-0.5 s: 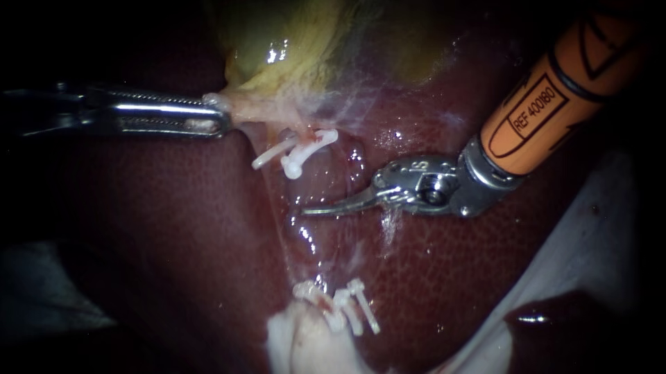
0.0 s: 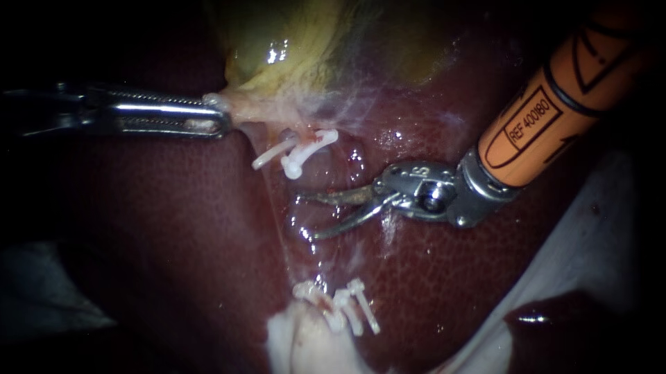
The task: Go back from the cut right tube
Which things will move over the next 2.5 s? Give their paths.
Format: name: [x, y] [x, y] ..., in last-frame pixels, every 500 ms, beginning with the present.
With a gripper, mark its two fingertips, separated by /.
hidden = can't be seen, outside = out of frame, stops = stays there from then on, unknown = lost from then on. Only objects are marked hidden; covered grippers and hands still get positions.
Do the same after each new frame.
left gripper: [227, 107]/[228, 127] [227, 107]/[228, 127] [227, 107]/[228, 127] [239, 114]/[240, 133] [262, 131]/[261, 149] [276, 142]/[275, 159]
right gripper: [297, 196]/[311, 237] [318, 192]/[330, 240] [386, 188]/[392, 245] [408, 186]/[413, 245] stops

